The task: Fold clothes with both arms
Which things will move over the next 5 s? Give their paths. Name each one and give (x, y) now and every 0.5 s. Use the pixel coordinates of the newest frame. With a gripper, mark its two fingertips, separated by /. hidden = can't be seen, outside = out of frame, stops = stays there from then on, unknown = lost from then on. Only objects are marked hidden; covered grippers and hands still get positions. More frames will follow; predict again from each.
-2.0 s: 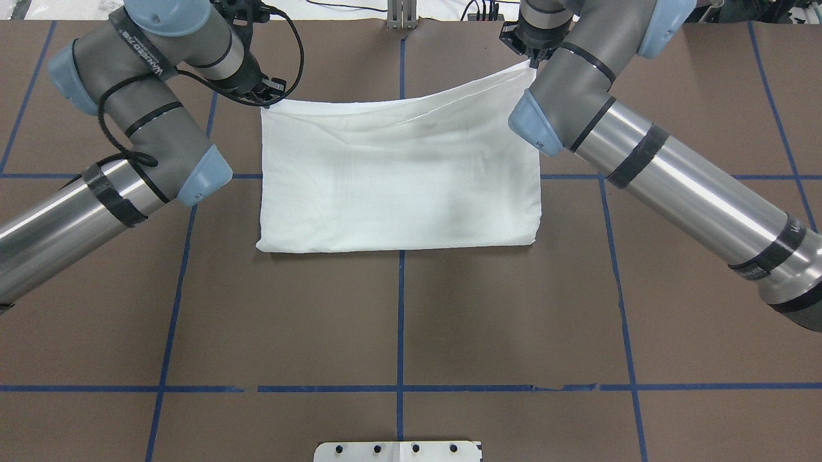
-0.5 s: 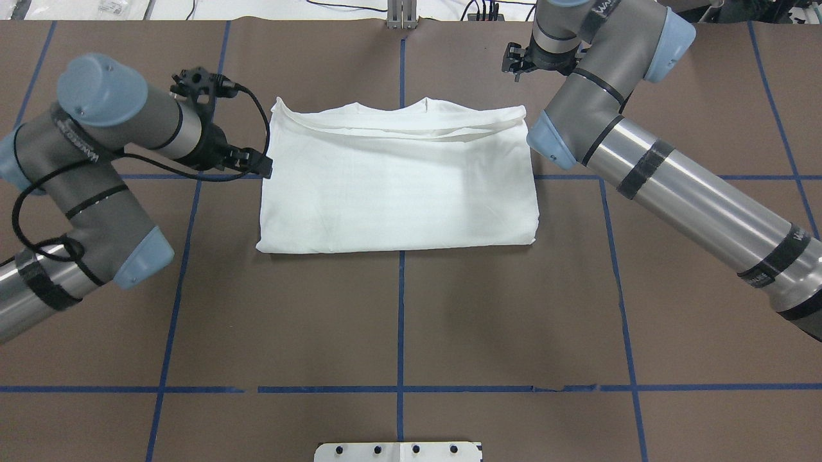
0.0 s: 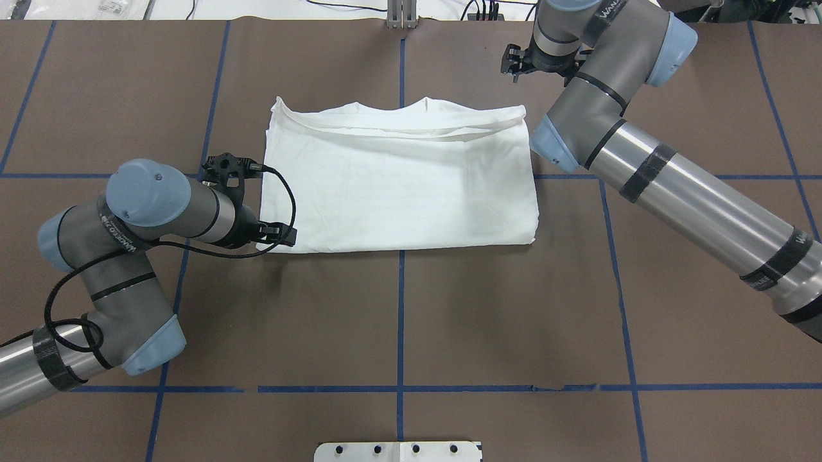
white T-shirt: (399, 178) (399, 178) (391, 178) (336, 173) (299, 161) (275, 154) stops
robot's left gripper: (252, 237)/(292, 241) (269, 242)/(284, 243) (262, 231)/(264, 232) (173, 142)/(174, 142) (159, 86)/(161, 87) (156, 68)/(176, 77) (141, 61)/(183, 80) (139, 61)/(180, 80) stops
robot's right gripper: (517, 80)/(563, 83) (515, 79)/(561, 83) (514, 80)/(560, 84) (507, 83)/(553, 87) (478, 98)/(523, 104) (421, 121)/(465, 134) (371, 129)/(413, 143) (355, 132)/(390, 143) (357, 138)/(382, 144) (360, 141)/(377, 145) (365, 144)/(373, 146)

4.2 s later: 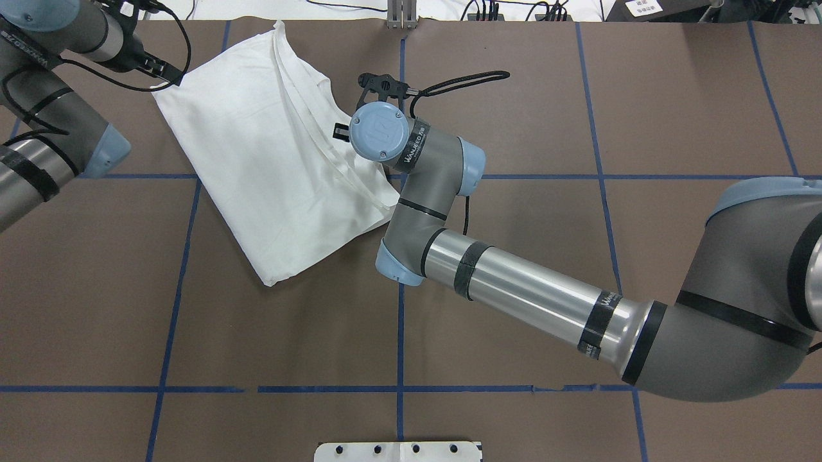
white T-shirt: (275, 154) (277, 153) (278, 152) (280, 151) (326, 159) (353, 182) (377, 208) (384, 214) stops
robot's right gripper: (358, 139)/(381, 145) (361, 142)/(376, 145) (370, 146)/(372, 146) (377, 137)/(378, 138) (415, 146)/(416, 146) (449, 218)/(450, 218) (465, 252)/(470, 252) (429, 227)/(466, 227) (411, 231)/(457, 227) (422, 250)/(465, 243) (419, 264)/(461, 256)

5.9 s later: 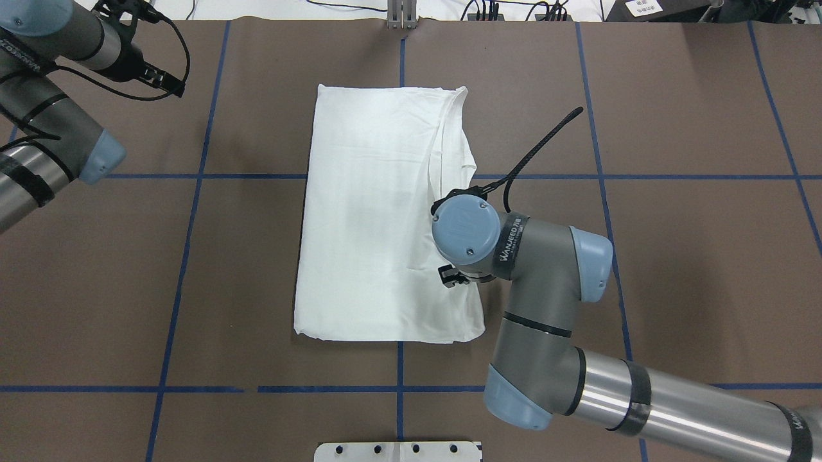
robot's right gripper: (465, 278)/(505, 263) (515, 286)/(557, 268) (469, 240)/(512, 226) (426, 194)/(460, 187) (423, 182)/(435, 180) (432, 180)/(437, 179) (431, 181)/(447, 178) (437, 180)/(438, 180) (441, 183)/(441, 183) (486, 200)/(486, 200) (482, 196)/(507, 193)

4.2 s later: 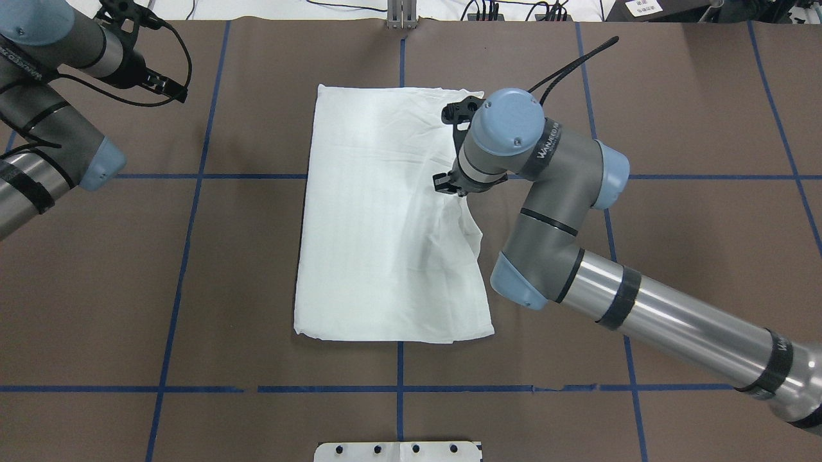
robot's left gripper: (144, 81)/(184, 98) (144, 81)/(184, 99) (154, 82)/(193, 99) (190, 128)/(229, 138) (234, 218)/(273, 221) (271, 282)/(310, 282) (283, 309)/(322, 310) (293, 313)/(321, 314) (298, 320)/(326, 321) (305, 323)/(325, 324) (316, 322)/(316, 323)
robot's right gripper: (460, 191)/(460, 191) (488, 202)/(499, 200) (472, 195)/(512, 190) (472, 209)/(520, 213) (484, 264)/(533, 275) (487, 283)/(534, 295) (488, 284)/(534, 296) (488, 285)/(534, 297) (488, 285)/(535, 297) (488, 288)/(535, 299) (485, 292)/(530, 312)

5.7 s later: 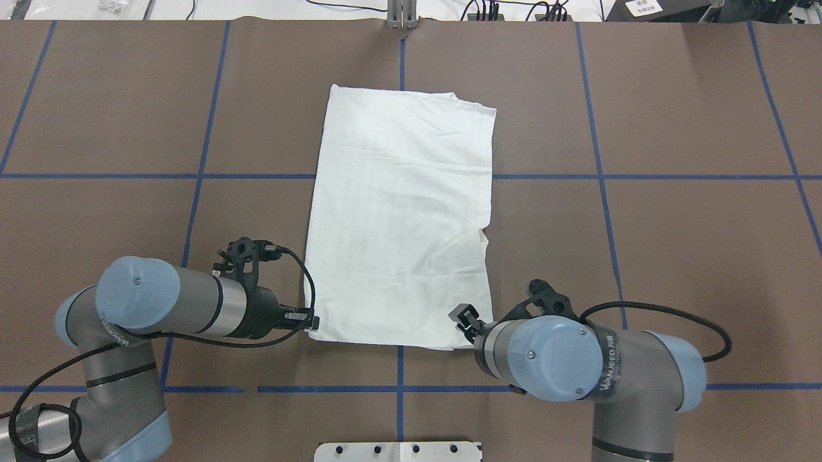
white T-shirt: (402, 218) (402, 218) (402, 218) (402, 218) (402, 218) (402, 220) (399, 239) (398, 249) (397, 260) (396, 253) (393, 233)
robot's left gripper: (317, 322)/(318, 322) (317, 322)/(318, 322) (317, 321)/(317, 321) (315, 321)/(316, 321) (315, 321)/(315, 321) (316, 322)/(317, 322) (314, 339)/(315, 339) (298, 364)/(299, 364) (322, 285)/(323, 285) (324, 204)/(325, 204) (334, 164)/(335, 164)
robot's right gripper: (461, 326)/(496, 365) (424, 322)/(455, 363) (424, 322)/(454, 361) (426, 320)/(455, 358) (431, 325)/(450, 349) (444, 327)/(445, 328) (459, 344)/(460, 344) (476, 358)/(476, 359) (471, 301)/(472, 302) (458, 252)/(458, 252) (456, 215)/(457, 215)

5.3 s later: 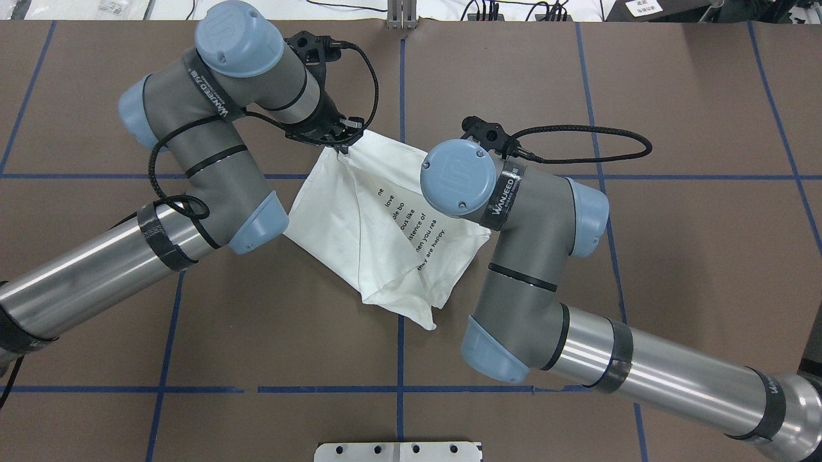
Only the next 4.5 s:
robot's left gripper: (344, 149)/(345, 149) (344, 143)/(356, 143) (307, 123)/(348, 128) (239, 101)/(278, 115) (190, 86)/(227, 104) (186, 86)/(222, 104) stops
robot's right gripper: (460, 200)/(460, 200) (464, 180)/(467, 182) (444, 146)/(480, 162) (396, 158)/(441, 176) (352, 209)/(397, 220) (354, 258)/(394, 259) (365, 267)/(394, 264) (383, 263)/(384, 263) (381, 253)/(392, 252) (374, 251)/(393, 250)

